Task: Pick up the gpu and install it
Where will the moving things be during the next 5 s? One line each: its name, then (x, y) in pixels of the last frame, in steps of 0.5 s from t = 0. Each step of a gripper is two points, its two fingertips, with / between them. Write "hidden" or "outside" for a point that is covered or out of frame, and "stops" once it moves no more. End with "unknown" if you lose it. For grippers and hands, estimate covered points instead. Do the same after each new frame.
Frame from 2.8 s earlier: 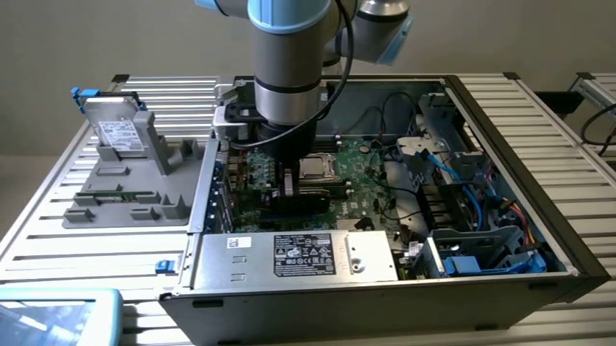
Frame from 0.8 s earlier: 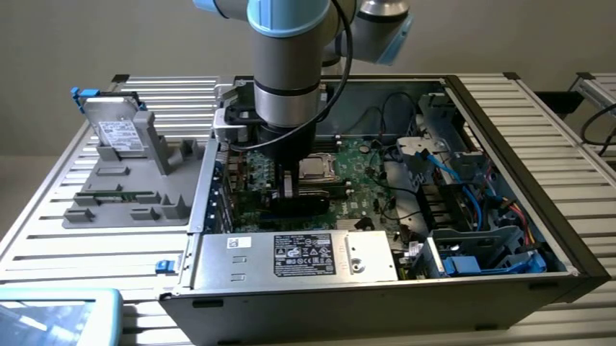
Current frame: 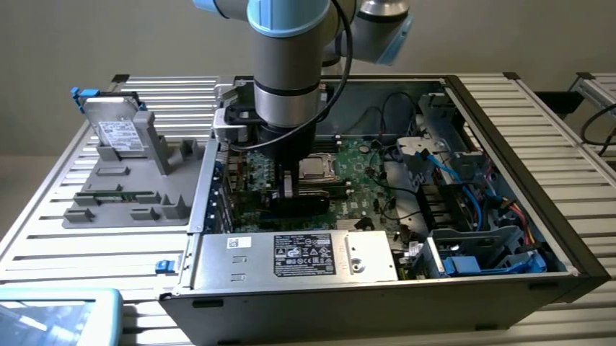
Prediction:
gripper: (284, 200)/(285, 209) (284, 197)/(285, 210) (287, 190)/(288, 208) (286, 181)/(288, 199) (286, 173)/(287, 192) (285, 171)/(286, 190) (285, 171)/(286, 190) (285, 172)/(286, 189) (285, 178)/(286, 184) (282, 180)/(282, 181) (278, 182)/(278, 183)

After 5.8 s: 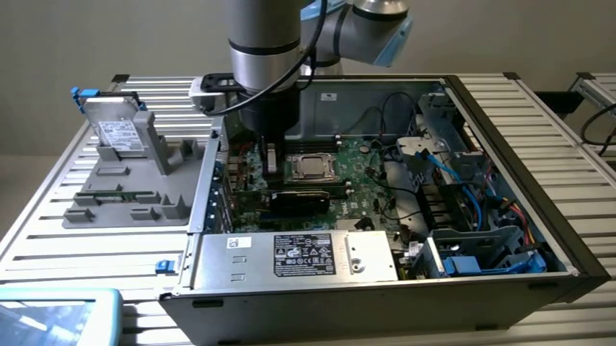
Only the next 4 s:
gripper: (274, 184)/(275, 185) (274, 187)/(274, 188) (274, 189)/(274, 190) (274, 187)/(274, 188) (283, 183)/(283, 184) (291, 185)/(291, 186) (291, 188)/(291, 189) (291, 190)/(291, 191) (290, 183)/(290, 184)

